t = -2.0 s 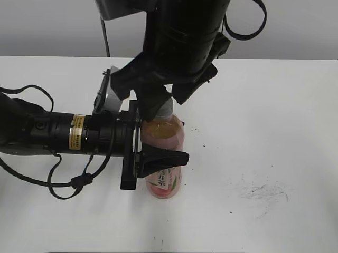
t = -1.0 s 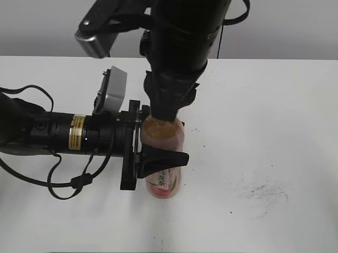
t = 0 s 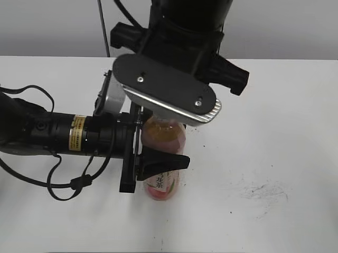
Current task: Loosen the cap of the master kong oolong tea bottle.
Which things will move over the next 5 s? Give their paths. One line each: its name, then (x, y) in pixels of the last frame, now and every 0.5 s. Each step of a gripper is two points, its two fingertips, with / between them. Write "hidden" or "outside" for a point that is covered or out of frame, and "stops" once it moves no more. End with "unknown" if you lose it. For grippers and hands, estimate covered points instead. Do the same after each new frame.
robot's right gripper: (176, 106)/(156, 100) (176, 108)/(157, 99) (185, 110)/(164, 77) (163, 109)/(178, 77) (145, 107)/(178, 87) (151, 117)/(170, 106) (157, 118)/(165, 104) (167, 117)/(157, 102) (173, 109)/(153, 102) (172, 106)/(152, 100) (168, 107)/(147, 72)

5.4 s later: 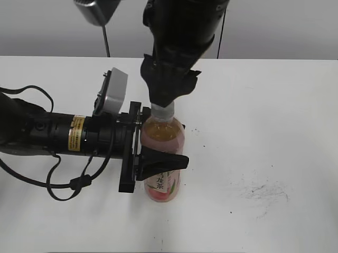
white bottle cap: (163, 106) (163, 106) (163, 107) (162, 107) (161, 108) (162, 106) (163, 103) (175, 91) (227, 84) (255, 126) (253, 165)
robot's right gripper: (161, 100)/(172, 67) (140, 101)/(172, 83) (151, 115)/(174, 103) (159, 116)/(170, 104) (171, 114)/(160, 98) (173, 104)/(153, 99) (172, 101)/(151, 99) (181, 84)/(160, 78) (263, 98)/(251, 86) (268, 138)/(265, 125) (256, 171)/(262, 161)

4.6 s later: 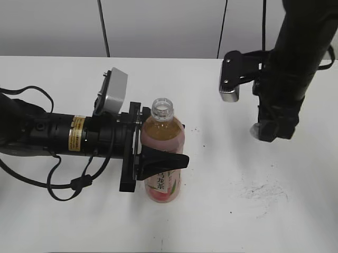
white bottle cap: (259, 131) (252, 170) (252, 173) stops
robot's left gripper: (186, 136)/(188, 158) (186, 136)/(188, 158) (186, 133)/(188, 158) (185, 120)/(189, 146) (182, 62)/(189, 91) (166, 42)/(177, 67) (129, 22)/(144, 54) (38, 3)/(63, 18) (62, 45)/(83, 48) (49, 144)/(69, 150) outside
robot's right gripper: (264, 143)/(263, 131) (255, 173)/(262, 161) (250, 165)/(268, 151) (255, 140)/(276, 126) (260, 126)/(285, 113) (271, 98)/(302, 87) (305, 92)/outside (323, 97)/outside (328, 92)/outside (327, 91)/outside outside

